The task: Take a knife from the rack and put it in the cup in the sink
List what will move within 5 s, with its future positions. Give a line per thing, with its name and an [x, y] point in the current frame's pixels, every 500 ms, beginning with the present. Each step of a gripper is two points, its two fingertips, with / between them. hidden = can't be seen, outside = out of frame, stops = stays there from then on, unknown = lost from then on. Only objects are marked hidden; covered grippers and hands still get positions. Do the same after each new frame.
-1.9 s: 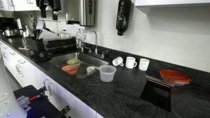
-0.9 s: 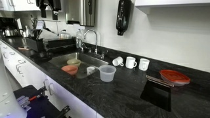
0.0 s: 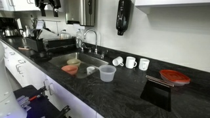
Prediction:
gripper: [56, 17]/[44, 17] [55, 17]/[44, 16] [48, 22]/[36, 19] [52, 24]/[41, 22] [53, 24]/[41, 21] [50, 23]/[39, 20] [49, 23]/[38, 20] [49, 23]/[39, 20] [46, 22]/[36, 19] [43, 25]/[32, 21] [43, 25]/[33, 22]

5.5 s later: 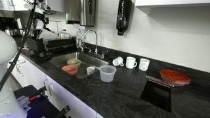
silver table knife: [37, 39] [37, 39] [37, 39] [37, 39] [37, 39] [37, 39] [37, 38] [37, 38] [37, 36] [38, 32] [40, 28]
gripper: [44, 27]/[35, 24] [43, 31]/[34, 27] [44, 33]/[35, 29] [45, 33]/[36, 29] [45, 34]/[36, 30] [44, 35]/[38, 32] [41, 33]/[39, 33] [39, 31]/[38, 31] [40, 29]/[39, 29] [40, 25]/[40, 25] [41, 20]/[41, 20]

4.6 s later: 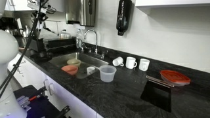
silver table knife: [39, 31] [41, 27] [46, 25] [48, 26] [51, 28] [52, 30] [53, 32] [62, 36] [71, 42] [75, 45] [76, 46]
gripper: [41, 24]/[40, 24] [42, 19]/[41, 19] [46, 15]/[46, 15] [49, 12]/[48, 12] [50, 19]/[50, 19] [54, 25]/[53, 25] [53, 25]/[53, 25] [62, 28]/[62, 28] [72, 32]/[71, 33] [76, 36]/[76, 37] [76, 36]/[75, 37]

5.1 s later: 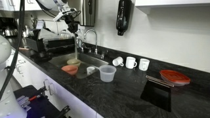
silver table knife: [76, 46] [81, 49] [86, 52] [89, 55] [89, 58] [90, 59] [91, 61] [92, 62] stops
gripper: [76, 37]/[76, 37] [83, 39]/[82, 39] [88, 45]/[88, 45] [90, 47]/[90, 47] [91, 50]/[91, 50] [92, 51]/[91, 51] [91, 53]/[91, 53] [91, 54]/[90, 54] [93, 53]/[89, 55] [92, 50]/[87, 52] [82, 41]/[76, 43]

